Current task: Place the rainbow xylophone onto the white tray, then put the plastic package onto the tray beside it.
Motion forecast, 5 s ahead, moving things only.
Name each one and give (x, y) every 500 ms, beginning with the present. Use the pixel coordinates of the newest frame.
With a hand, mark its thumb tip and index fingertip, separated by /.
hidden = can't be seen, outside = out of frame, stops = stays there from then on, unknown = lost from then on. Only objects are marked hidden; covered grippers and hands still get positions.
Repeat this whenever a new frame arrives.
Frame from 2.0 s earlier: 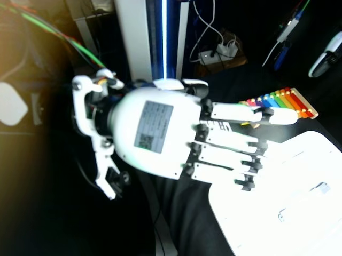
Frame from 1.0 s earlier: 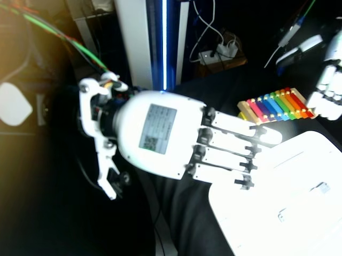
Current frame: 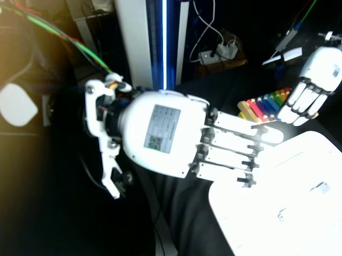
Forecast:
rainbow xylophone: (278, 107) (278, 106) (277, 105) (277, 106) (278, 107) (278, 107) (277, 107) (280, 105) (285, 103) (297, 101) (317, 90)
right robot hand: (263, 65)/(279, 118) (257, 72)/(267, 127) (258, 79)/(267, 130) (260, 84)/(268, 130) (263, 89)/(268, 128) (263, 90)/(268, 127) (263, 89)/(268, 127) (266, 87)/(270, 124) (270, 85)/(273, 121) (282, 81)/(286, 121) (306, 68)/(318, 110)

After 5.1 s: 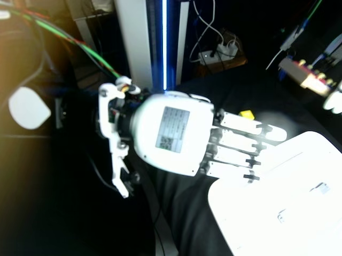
rainbow xylophone: (321, 88) (334, 94) (338, 121) (336, 155) (327, 172) (322, 175) (319, 176) (316, 177) stops
left robot hand: (211, 102)/(286, 135) (212, 104)/(291, 133) (214, 104)/(294, 129) (215, 101)/(295, 125) (217, 92)/(298, 119) (218, 85)/(299, 114) (219, 82)/(300, 112) (217, 82)/(302, 111) (212, 75)/(299, 103) (199, 60)/(281, 87) (186, 56)/(261, 81)
right robot hand: (311, 66)/(325, 108) (326, 76)/(338, 114) (325, 104)/(341, 138) (311, 136)/(341, 167) (302, 150)/(341, 189) (298, 155)/(341, 199) (295, 159)/(339, 204) (288, 157)/(341, 198) (285, 141)/(341, 179) (290, 107)/(341, 141) (291, 88)/(341, 118)

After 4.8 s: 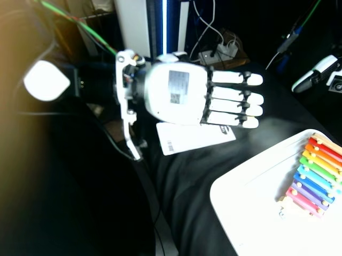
left robot hand: (187, 55)/(263, 80) (184, 58)/(259, 83) (186, 63)/(258, 90) (187, 67)/(258, 98) (187, 72)/(256, 104) (187, 77)/(254, 109) (186, 79)/(252, 113) stops
right robot hand: (293, 90)/(341, 120) (289, 84)/(341, 115) (291, 79)/(341, 109) (292, 74)/(341, 103) (286, 64)/(339, 90) (281, 57)/(338, 81) (280, 53)/(341, 76) (284, 53)/(341, 77) (284, 52)/(341, 77) (284, 52)/(341, 77) (289, 56)/(341, 82)

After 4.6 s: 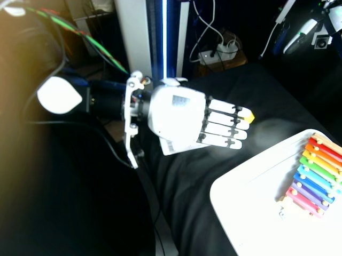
left robot hand: (188, 81)/(251, 114) (188, 82)/(251, 115) (189, 83)/(251, 116) (188, 83)/(251, 116) (189, 81)/(253, 115) (189, 81)/(255, 114) (190, 81)/(255, 115) (188, 78)/(249, 116) (185, 80)/(241, 124) (178, 87)/(231, 131) (173, 90)/(223, 134)
right robot hand: (284, 52)/(341, 77) (290, 57)/(341, 83) (297, 62)/(341, 88) (291, 86)/(341, 109) (292, 75)/(341, 101) (287, 59)/(341, 83) (293, 50)/(341, 72) (292, 49)/(341, 73) (295, 50)/(341, 75) (298, 52)/(341, 78) (296, 54)/(341, 81)

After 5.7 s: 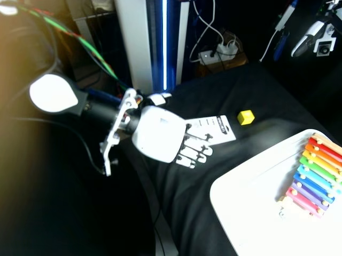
white plastic package: (196, 133) (196, 133) (196, 133) (198, 135) (196, 134) (192, 132) (189, 131) (194, 130) (206, 126) (224, 127) (245, 131)
left robot hand: (172, 95)/(217, 141) (172, 100)/(216, 148) (173, 105)/(214, 154) (174, 123)/(203, 153) (174, 125)/(200, 153) (175, 126)/(197, 151) (176, 126)/(196, 148) (180, 125)/(200, 148) (190, 120)/(215, 145) (208, 119)/(235, 146) (228, 123)/(258, 151)
right robot hand: (292, 56)/(341, 83) (292, 55)/(341, 83) (293, 55)/(341, 83) (291, 57)/(341, 83) (291, 58)/(341, 84) (290, 59)/(341, 84) (290, 59)/(341, 85) (288, 60)/(341, 86) (286, 60)/(341, 86) (285, 60)/(341, 86) (283, 61)/(341, 86)

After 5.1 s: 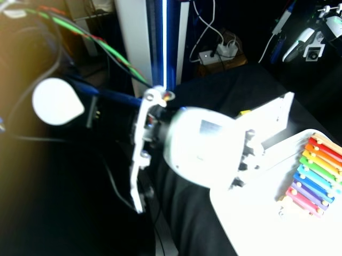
white plastic package: (250, 132) (270, 152) (286, 170) (298, 185) (301, 214) (297, 234) (296, 228) (293, 232) (285, 235) (278, 235) (278, 235)
left robot hand: (232, 124)/(263, 151) (253, 142)/(286, 171) (270, 158)/(301, 188) (286, 172)/(319, 204) (290, 195)/(327, 233) (278, 214)/(316, 249) (276, 208)/(322, 244) (277, 192)/(334, 236) (278, 176)/(341, 227) (279, 155)/(341, 210) (280, 137)/(341, 193)
right robot hand: (283, 61)/(341, 86) (283, 61)/(341, 87) (283, 61)/(341, 87) (282, 62)/(341, 87) (281, 62)/(341, 87) (281, 62)/(341, 87) (281, 61)/(341, 87) (280, 61)/(341, 87) (279, 61)/(341, 87) (276, 61)/(341, 86) (274, 61)/(341, 84)

